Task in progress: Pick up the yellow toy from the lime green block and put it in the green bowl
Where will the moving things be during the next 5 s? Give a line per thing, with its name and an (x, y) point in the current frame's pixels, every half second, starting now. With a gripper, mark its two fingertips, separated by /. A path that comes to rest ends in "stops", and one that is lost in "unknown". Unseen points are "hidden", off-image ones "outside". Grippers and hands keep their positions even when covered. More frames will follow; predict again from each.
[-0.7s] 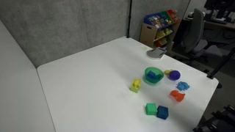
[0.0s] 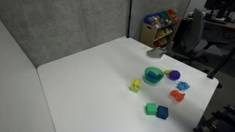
gripper: (220, 19)/(208, 20) (213, 21)/(201, 23) (199, 30)/(187, 33) (187, 42)/(177, 45) (175, 50)/(164, 54) (157, 58)/(147, 63) (146, 69)/(137, 74) (142, 75)/(134, 81) (140, 78)/(133, 84) (141, 79)/(134, 85) (140, 80)/(136, 83)

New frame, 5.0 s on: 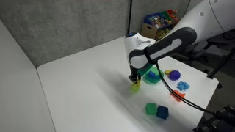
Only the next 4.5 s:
yellow star toy: (137, 83) (144, 78) (151, 73) (158, 69) (156, 74) (155, 77) stops
gripper: (140, 80)/(136, 83) (143, 71)/(140, 73) (156, 62)/(154, 64) (162, 66)/(160, 68) (165, 64)/(159, 68) (171, 53)/(161, 59) (174, 39)/(163, 43) (189, 21)/(177, 25) (209, 11)/(197, 13) outside

